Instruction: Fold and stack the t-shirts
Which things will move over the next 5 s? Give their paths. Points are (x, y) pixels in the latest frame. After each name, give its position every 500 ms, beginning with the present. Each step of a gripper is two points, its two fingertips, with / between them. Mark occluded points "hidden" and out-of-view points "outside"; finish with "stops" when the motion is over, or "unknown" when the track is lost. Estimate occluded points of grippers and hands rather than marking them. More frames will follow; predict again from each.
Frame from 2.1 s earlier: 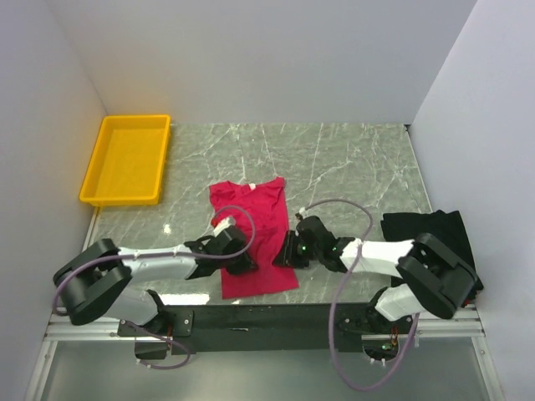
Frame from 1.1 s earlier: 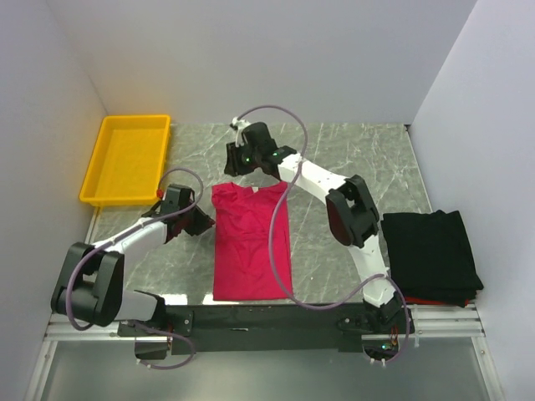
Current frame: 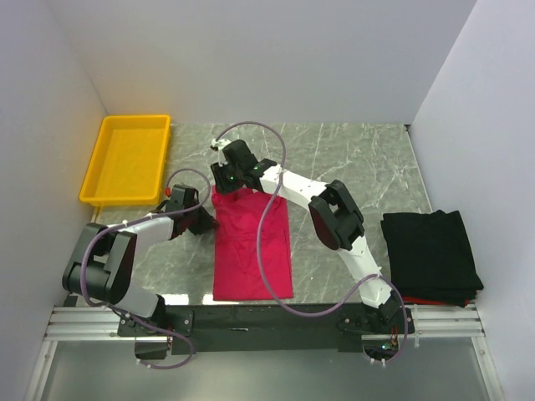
robot's left gripper: (215, 225)/(217, 223) (217, 223)/(217, 223) (218, 223)/(218, 223) (218, 223)/(218, 223) (218, 223)/(218, 223) (217, 223)/(218, 222) (219, 208)/(221, 207) (219, 205)/(223, 202) (220, 209)/(225, 205) (222, 206)/(227, 203) (225, 206)/(228, 205)
robot's right gripper: (216, 191)/(222, 188) (215, 192)/(219, 190) (230, 194)/(230, 194) (234, 175)/(234, 175) (239, 176)/(239, 176) (243, 184)/(246, 183) (252, 169)/(258, 168) (261, 181)/(268, 180) (257, 190)/(265, 188) (264, 189)/(272, 187) (267, 192)/(272, 191)

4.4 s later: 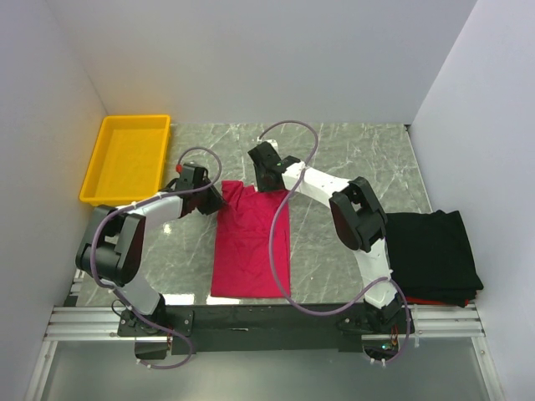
robot's left gripper: (222, 207)/(226, 203) (225, 207)/(228, 204) (228, 206)/(228, 206) (231, 210)/(231, 210) (241, 225)/(241, 225) (241, 229)/(241, 229) (241, 222)/(246, 220) (224, 206)/(230, 202) (221, 210)/(227, 206) (221, 211)/(226, 208) (221, 216)/(226, 213)
robot's right gripper: (264, 189)/(272, 187) (266, 191)/(272, 190) (272, 196)/(272, 196) (284, 194)/(284, 194) (293, 205)/(293, 205) (284, 193)/(287, 193) (258, 178)/(263, 178) (250, 178)/(255, 178) (248, 188)/(254, 187) (255, 189)/(255, 189) (263, 186)/(263, 186)

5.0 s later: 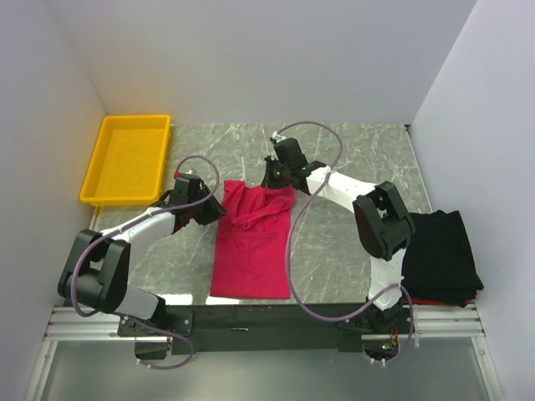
robot's left gripper: (221, 216)/(226, 212) (221, 218)/(226, 215) (222, 219)/(227, 215) (234, 195)/(238, 192) (231, 194)/(237, 190) (232, 200)/(240, 196) (243, 211)/(254, 210) (249, 213)/(255, 213) (246, 213)/(246, 213) (234, 202)/(234, 202) (231, 200)/(231, 200)
robot's right gripper: (262, 185)/(262, 185) (274, 194)/(274, 194) (280, 201)/(280, 201) (279, 197)/(279, 197) (260, 173)/(260, 173) (255, 174)/(263, 173) (287, 176)/(295, 177) (288, 185)/(296, 187) (286, 191)/(293, 192) (284, 198)/(291, 198) (282, 187)/(282, 187)

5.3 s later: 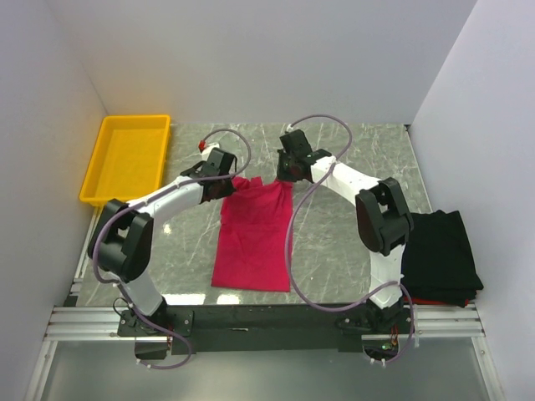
red t-shirt: (254, 236) (254, 235) (254, 235) (254, 235) (256, 232) (260, 226) stops
robot's left gripper: (227, 191)/(227, 191) (223, 188)/(224, 188) (222, 178)/(231, 174) (251, 195)/(256, 194) (250, 195)/(254, 194) (243, 177)/(255, 173) (239, 200)/(240, 199) (237, 243)/(237, 243) (232, 247)/(232, 247) (243, 214)/(243, 214) (243, 221)/(243, 221)
robot's right gripper: (279, 179)/(279, 179) (282, 177)/(285, 177) (292, 176)/(298, 177) (289, 183)/(294, 184) (291, 178)/(291, 178) (295, 158)/(301, 160) (274, 200)/(275, 201) (258, 221)/(259, 222) (277, 215)/(278, 215) (277, 211)/(278, 211) (265, 212)/(266, 213)

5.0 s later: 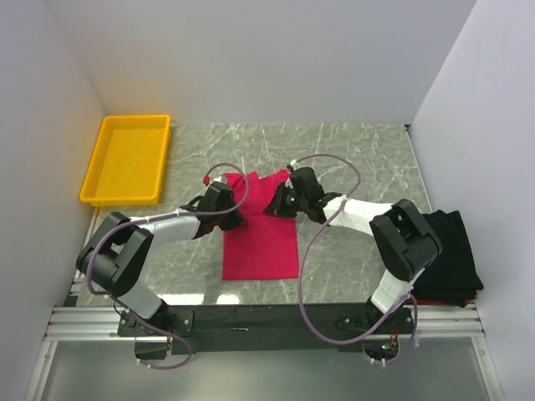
red t-shirt: (260, 226) (258, 225) (258, 225) (258, 225) (258, 225) (258, 225) (259, 227) (259, 230) (260, 228) (260, 215) (259, 203)
robot's left gripper: (245, 221)/(245, 221) (243, 219)/(244, 218) (239, 220)/(241, 219) (222, 214)/(233, 207) (216, 261)/(224, 254) (219, 279)/(227, 272) (220, 275)/(225, 270) (225, 271)/(225, 271) (225, 270)/(225, 270) (225, 217)/(225, 217) (221, 174)/(221, 174)
robot's right gripper: (265, 212)/(265, 212) (277, 220)/(277, 221) (286, 218)/(287, 218) (293, 213)/(297, 215) (297, 267)/(304, 269) (293, 269)/(299, 272) (290, 270)/(295, 273) (295, 271)/(295, 271) (303, 275)/(303, 275) (296, 216)/(296, 216) (291, 170)/(291, 170)

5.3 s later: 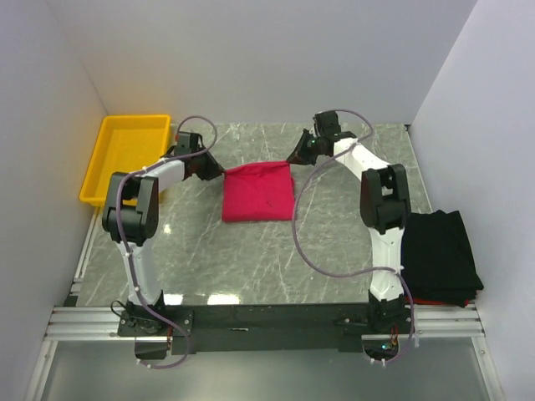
red t-shirt: (258, 193) (259, 194) (259, 195) (259, 195) (259, 195) (260, 197) (308, 190) (357, 190) (395, 198) (413, 203) (422, 206)
robot's left gripper: (221, 173)/(224, 170) (224, 164)/(226, 162) (258, 204)/(258, 204) (257, 204)/(257, 204) (257, 204)/(257, 204) (254, 205)/(254, 205) (251, 192)/(251, 192) (249, 190)/(249, 190) stops
robot's right gripper: (288, 161)/(288, 161) (294, 166)/(300, 170) (280, 190)/(286, 193) (289, 191)/(300, 195) (276, 187)/(286, 190) (287, 194)/(287, 194) (337, 194)/(337, 194) (389, 182)/(389, 182) (421, 191)/(421, 191) (441, 190)/(441, 190) (450, 190)/(450, 190)

